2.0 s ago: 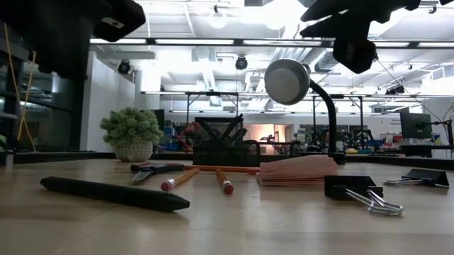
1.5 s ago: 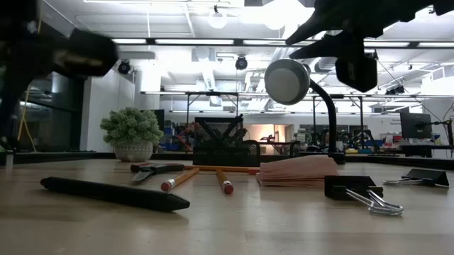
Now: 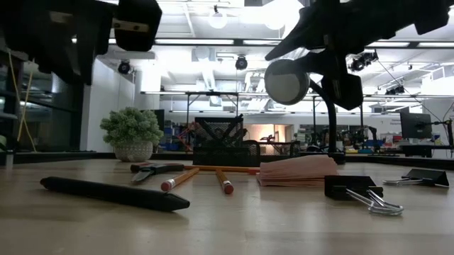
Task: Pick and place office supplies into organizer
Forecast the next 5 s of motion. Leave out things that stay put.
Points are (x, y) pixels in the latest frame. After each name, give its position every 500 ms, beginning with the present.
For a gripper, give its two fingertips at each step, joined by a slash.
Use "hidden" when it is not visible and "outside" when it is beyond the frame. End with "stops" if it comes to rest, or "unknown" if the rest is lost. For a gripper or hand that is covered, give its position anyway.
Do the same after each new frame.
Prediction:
robot's left gripper: (95, 86)/(84, 86) (132, 87)/(124, 88) (118, 106)/(110, 107) (107, 104)/(97, 104) (108, 112)/(99, 112) (113, 112)/(105, 113) (122, 109)/(114, 110) (72, 137)/(62, 137) (69, 149)/(58, 149) (85, 153)/(75, 154) (91, 163)/(82, 163)
robot's right gripper: (263, 60)/(267, 71) (270, 74)/(274, 85) (267, 76)/(271, 87) (267, 76)/(271, 87) (266, 77)/(270, 87) (266, 77)/(270, 87) (266, 78)/(269, 87) (266, 80)/(269, 88) (265, 84)/(267, 90) stops

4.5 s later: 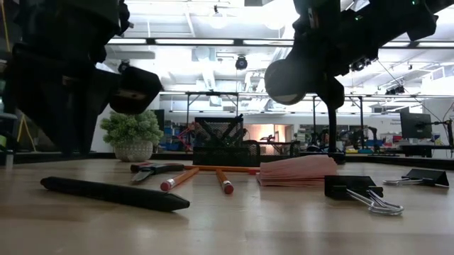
black pen: (115, 194) (115, 194) (115, 194) (116, 192) (116, 192) (123, 187) (130, 187) (131, 182) (132, 177) hidden hidden
robot's left gripper: (85, 153)/(75, 154) (91, 163)/(82, 163) (89, 175)/(80, 175) (78, 181)/(68, 181) (79, 182)/(69, 183) (90, 186)/(63, 188) (85, 199)/(78, 200) (94, 196)/(88, 196) (77, 181)/(71, 180) (108, 126)/(100, 122) (244, 20)/(241, 17)
robot's right gripper: (264, 86)/(267, 93) (264, 86)/(267, 93) (264, 86)/(267, 93) (264, 86)/(267, 93) (264, 86)/(267, 93) (264, 87)/(267, 93) (265, 87)/(268, 93) (266, 88)/(268, 95) (267, 91)/(270, 97) (273, 100)/(276, 106) (273, 100)/(276, 106)

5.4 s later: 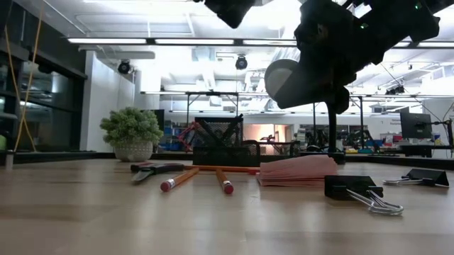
black pen: hidden (219, 49) (199, 80) (201, 91) (204, 102) (205, 107) (207, 122) (207, 129) stops
robot's left gripper: (236, 1)/outside (208, 53)/(206, 52) (184, 73)/(183, 73) (188, 87)/(186, 87) (191, 85)/(188, 86) (191, 88)/(189, 89) (195, 87)/(186, 91) (193, 89)/(185, 93) (177, 71)/(172, 73) (139, 59)/(130, 60) (104, 94)/(95, 94)
robot's right gripper: (273, 100)/(276, 106) (273, 100)/(275, 106) (272, 100)/(275, 105) (271, 100)/(274, 105) (271, 100)/(274, 105) (271, 100)/(274, 105) (270, 100)/(274, 105) (271, 100)/(274, 105) (279, 110)/(282, 115) (281, 110)/(284, 116) (274, 100)/(277, 107)

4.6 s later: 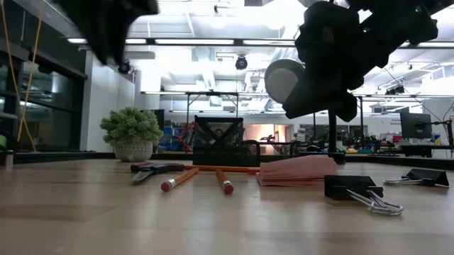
robot's left gripper: (119, 67)/(107, 68) (111, 102)/(105, 100) (160, 106)/(163, 102) (145, 114)/(145, 113) (148, 132)/(155, 130) (149, 146)/(162, 144) (145, 150)/(157, 149) (150, 160)/(163, 159) (152, 160)/(165, 158) (146, 167)/(172, 163) (153, 172)/(170, 170)
robot's right gripper: (281, 110)/(284, 116) (271, 96)/(274, 103) (241, 49)/(245, 58) (310, 59)/(313, 61) (322, 92)/(324, 91) (311, 96)/(312, 95) (306, 96)/(308, 96) stops

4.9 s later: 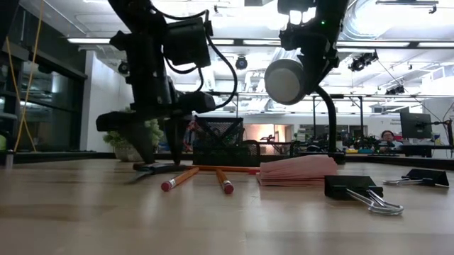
scissors with black and red handles: (156, 171) (148, 170) (156, 160) (173, 128) (193, 63) (198, 24) (207, 30) (223, 45) (235, 58) (236, 69) (233, 82)
robot's left gripper: (152, 172)/(173, 169) (158, 171)/(162, 171) (170, 163)/(176, 162) (188, 136)/(193, 135) (205, 46)/(209, 46) (205, 5)/(210, 5) (208, 15)/(213, 15) (229, 27)/(233, 27) (237, 43)/(240, 44) (237, 45)/(241, 46) (237, 59)/(241, 61)
robot's right gripper: (305, 95)/(307, 95) (301, 94)/(303, 95) (302, 95)/(304, 96) (309, 100)/(312, 100) (317, 105)/(320, 105) (313, 104)/(316, 104) (302, 70)/(304, 73) (286, 17)/(287, 23) (294, 4)/(294, 11) outside/(296, 7) outside/(294, 6)

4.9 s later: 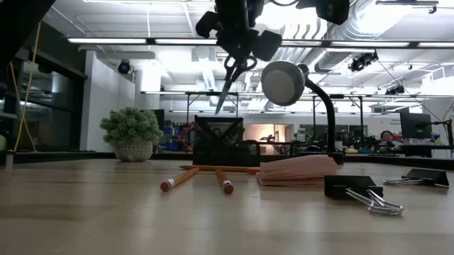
scissors with black and red handles: (234, 78) (230, 101) (230, 115) (232, 124) stops
robot's left gripper: (237, 55)/(241, 57) (235, 77)/(240, 79) (238, 91)/(245, 93) (246, 78)/(260, 79) (263, 49)/(273, 51) (218, 59)/(224, 64) (191, 54)/(192, 59) (136, 59)/(134, 57) (88, 56)/(76, 57) outside (13, 58)/outside
robot's right gripper: outside/(295, 6) outside/(292, 8) outside/(289, 7) (288, 0)/(289, 8) (291, 1)/(292, 8) (289, 2)/(290, 10) (299, 18)/(299, 25) (345, 51)/(344, 56) (366, 117)/(370, 118) (407, 144)/(415, 142) (390, 155)/(395, 153)

